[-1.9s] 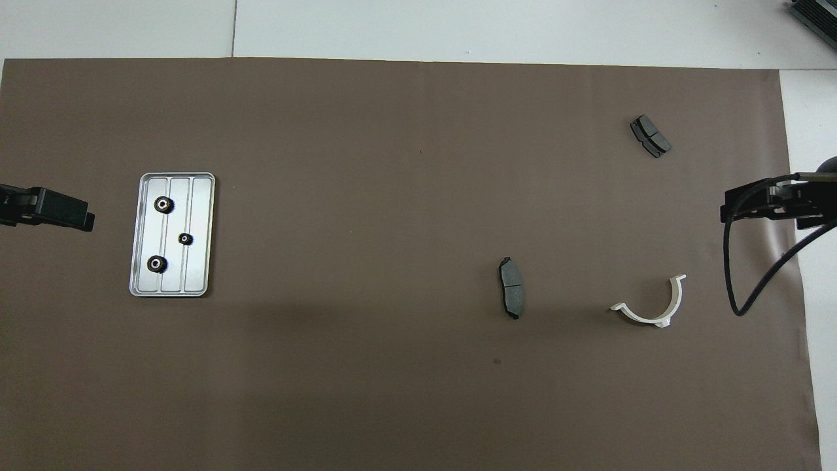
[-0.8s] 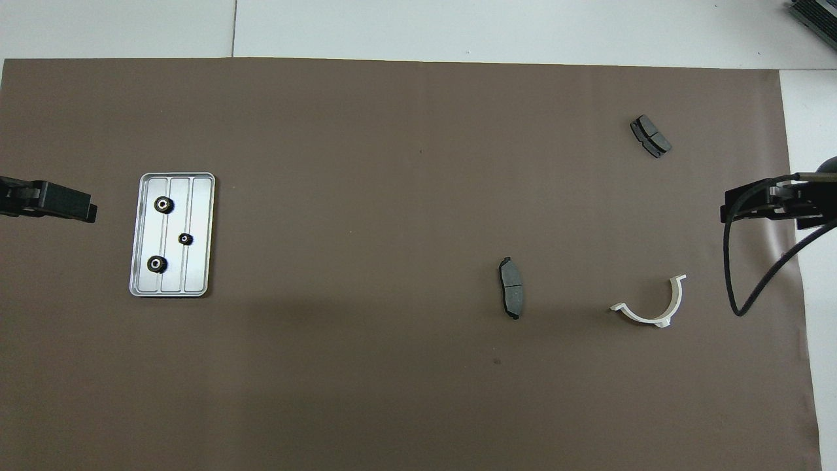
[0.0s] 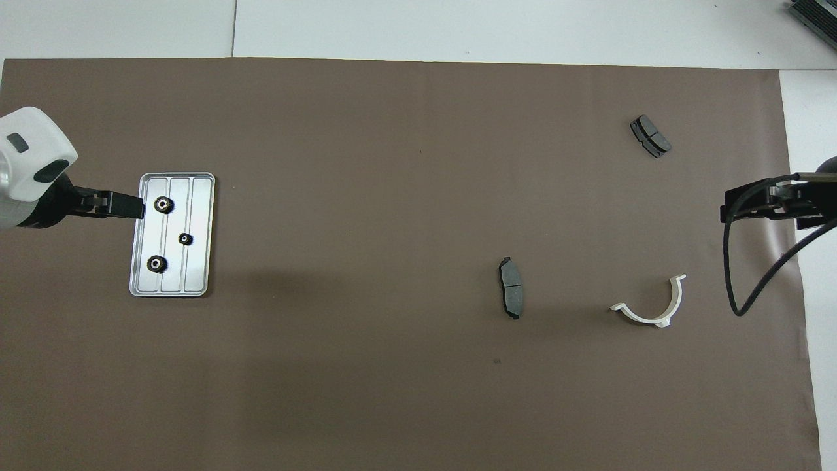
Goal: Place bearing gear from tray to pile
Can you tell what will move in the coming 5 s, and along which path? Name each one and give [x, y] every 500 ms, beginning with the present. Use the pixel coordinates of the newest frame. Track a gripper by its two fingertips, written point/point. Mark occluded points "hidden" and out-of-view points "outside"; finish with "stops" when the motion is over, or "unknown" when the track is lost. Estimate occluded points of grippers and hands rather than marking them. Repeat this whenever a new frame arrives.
small black bearing gear: [186, 238] [186, 238] [186, 238] [186, 238] [186, 238] [186, 238] [181, 209] [222, 191] [311, 182] [400, 186] [418, 196]
robot's left gripper: [135, 209]/[73, 205] [175, 219]/[123, 216] [199, 224]/[152, 221] [197, 228]/[159, 227] [193, 232]/[171, 232] [191, 232]/[172, 232] [180, 213]/[168, 213] [221, 184]/[209, 183] [323, 178]/[311, 179] [391, 185]/[379, 186] [400, 192]/[380, 192]

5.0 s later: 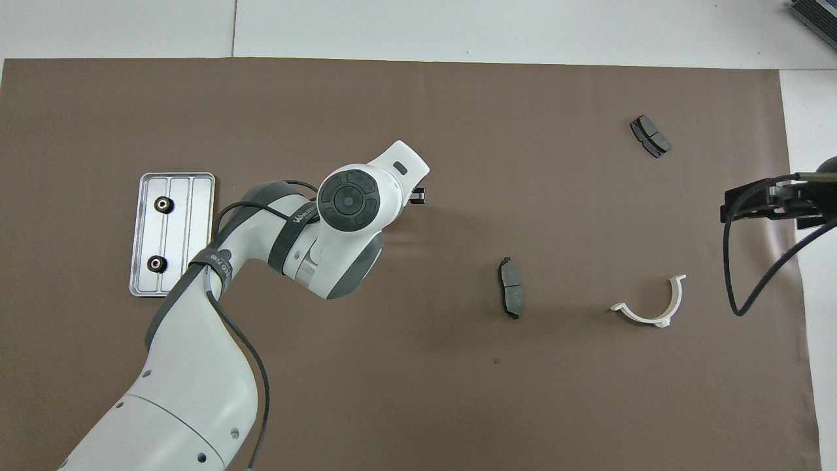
small black bearing gear: [418, 196] [405, 199] [396, 200] [396, 200] hidden hidden hidden hidden hidden hidden hidden
black bearing gear: [157, 263] [157, 263] [157, 263] hidden [157, 263] [157, 263] [157, 263] [159, 259] [169, 238] [197, 215] [278, 200]
robot's left gripper: [400, 192]/[381, 192] [396, 194]/[351, 196] [310, 189]/[260, 189] [202, 194]/[150, 193] [168, 221]/[119, 222] [171, 249]/[129, 250] [170, 253]/[134, 255] [170, 258]/[142, 259] [160, 245]/[142, 245] [198, 210]/[180, 209] [298, 193]/[281, 193]
robot's right gripper: [798, 220]/[727, 213] [772, 212]/[705, 206] [616, 181]/[560, 179] [483, 191]/[434, 191] [429, 189]/[384, 193] [414, 196]/[382, 201] [408, 194]/[391, 197] [409, 197]/[391, 199] [406, 198]/[391, 200] [418, 191]/[406, 192] [536, 145]/[524, 147]

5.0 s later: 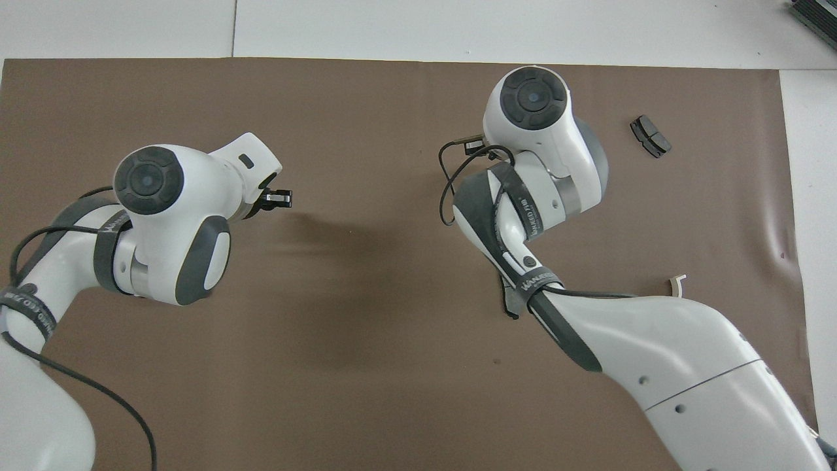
black bearing gear: [285, 199] [396, 194] [409, 205] [406, 209] [383, 211] [383, 211] hidden hidden hidden hidden hidden
black bearing gear: hidden [163, 204] [163, 204] [163, 204] hidden [163, 204] [163, 204] [163, 204] [164, 203] [179, 199] [220, 189]
robot's left gripper: [308, 192]/[290, 192] [377, 194]/[361, 195] [398, 205]/[381, 205] [393, 201]/[371, 201] [327, 170]/[278, 172] [222, 152]/[171, 152] [185, 162]/[137, 165] [182, 190]/[136, 195] [183, 195]/[150, 198] [169, 190]/[152, 192] [192, 179]/[175, 179]
robot's right gripper: [546, 146]/[534, 148] [591, 163]/[580, 165] [593, 161]/[564, 165] [578, 158]/[532, 162] [529, 174]/[482, 175] [435, 201]/[389, 204] [411, 212]/[367, 218] [407, 211]/[370, 217] [401, 208]/[374, 213] [401, 204]/[385, 207] [511, 153]/[492, 156]

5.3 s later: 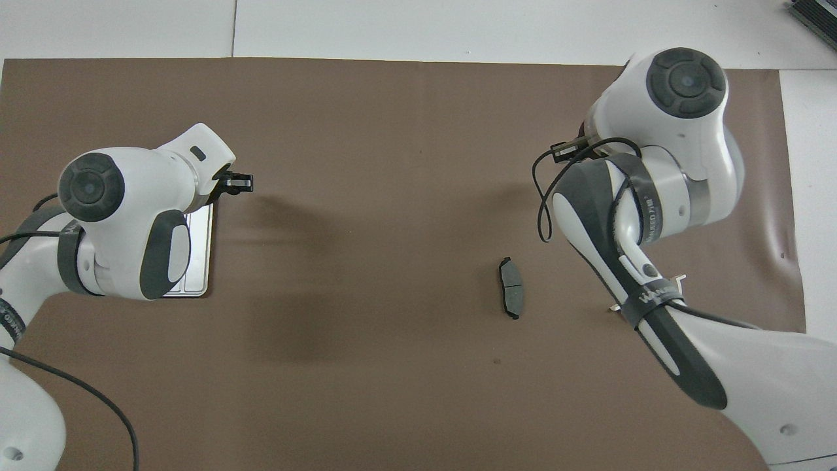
black bearing gear: [246, 183] [372, 210] [408, 217] [394, 218] [387, 218] hidden hidden hidden hidden hidden hidden
robot's left gripper: [255, 179]/[238, 178] [356, 202]/[340, 201] [395, 208]/[373, 207] [379, 182]/[332, 183] [257, 181]/[200, 181] [179, 172]/[114, 173] [104, 169]/[32, 167] [92, 203]/[20, 199] [89, 216]/[16, 212] [88, 212]/[15, 208] [93, 216]/[20, 212]
robot's right gripper: [607, 150]/[588, 156] [643, 191]/[627, 196] [653, 197]/[626, 204] [642, 174]/[595, 184] [500, 187]/[449, 191] [426, 195]/[380, 198] [410, 210]/[366, 216] [409, 213]/[374, 219] [404, 214]/[376, 219] [396, 216]/[380, 219] [470, 176]/[453, 178]

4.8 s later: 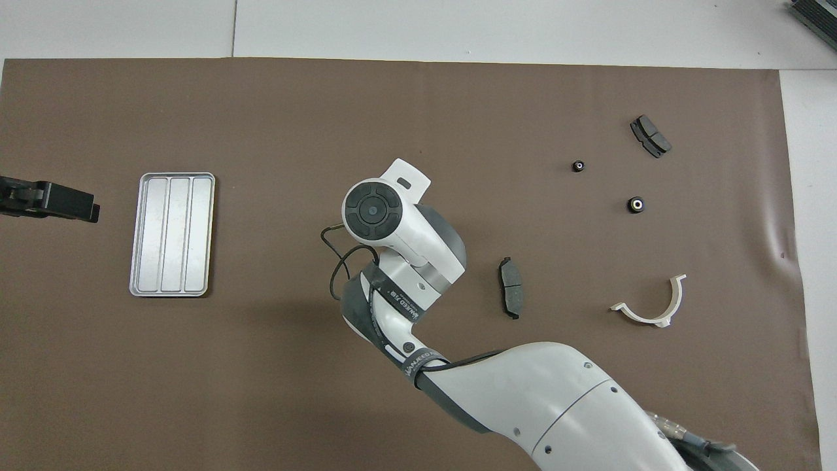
robot's right gripper: [418, 204]/[401, 206] [549, 177]/[531, 181] [596, 226]/[580, 231] [605, 240]/[584, 245] [627, 210]/[580, 216] [690, 185]/[632, 184] [787, 220]/[719, 208] [795, 239]/[728, 226] [798, 234]/[729, 228] stops

